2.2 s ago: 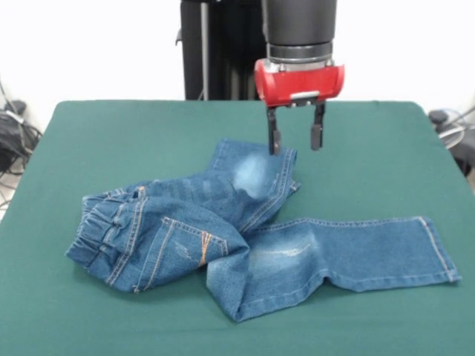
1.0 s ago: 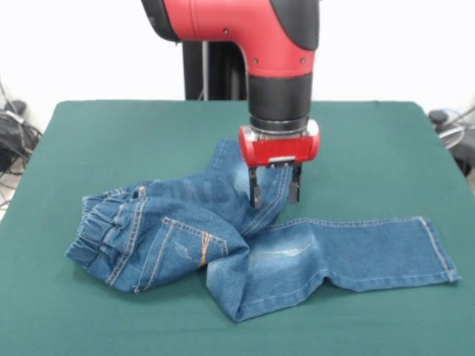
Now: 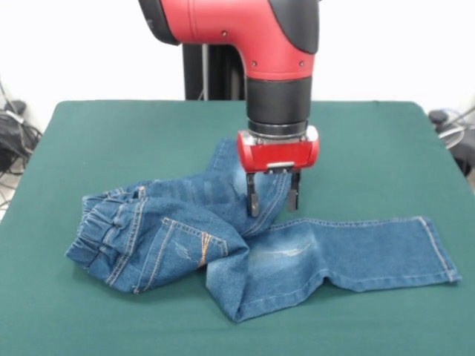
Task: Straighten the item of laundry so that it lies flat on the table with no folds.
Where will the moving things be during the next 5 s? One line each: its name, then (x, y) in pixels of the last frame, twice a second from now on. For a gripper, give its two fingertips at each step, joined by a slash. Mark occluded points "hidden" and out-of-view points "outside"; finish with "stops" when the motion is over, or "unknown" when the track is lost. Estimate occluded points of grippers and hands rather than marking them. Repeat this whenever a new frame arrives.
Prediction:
red two-finger gripper: (253, 216)/(292, 211) (252, 214)/(295, 211) (246, 207)/(291, 205) (262, 185)/(308, 182) (267, 167)/(313, 166) (257, 160)/(304, 159) (249, 159)/(297, 159) (247, 161)/(296, 160) (244, 160)/(294, 160) (240, 164)/(291, 164) (211, 200)/(263, 201)

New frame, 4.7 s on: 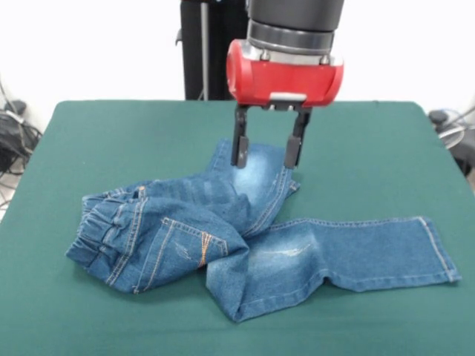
blue denim jeans: (244, 236) (244, 236) (244, 236) (244, 236) (244, 236) (244, 236) (246, 234) (247, 231) (257, 221) (243, 235) (243, 235)
red two-finger gripper: (239, 167)/(290, 168) (178, 222)/(231, 223) (117, 272)/(169, 271) (106, 298)/(153, 293) (121, 300)/(163, 291) (131, 302)/(172, 293) (140, 295)/(181, 284) (134, 282)/(175, 271) (111, 197)/(156, 191) (92, 120)/(142, 120) (88, 95)/(138, 96)

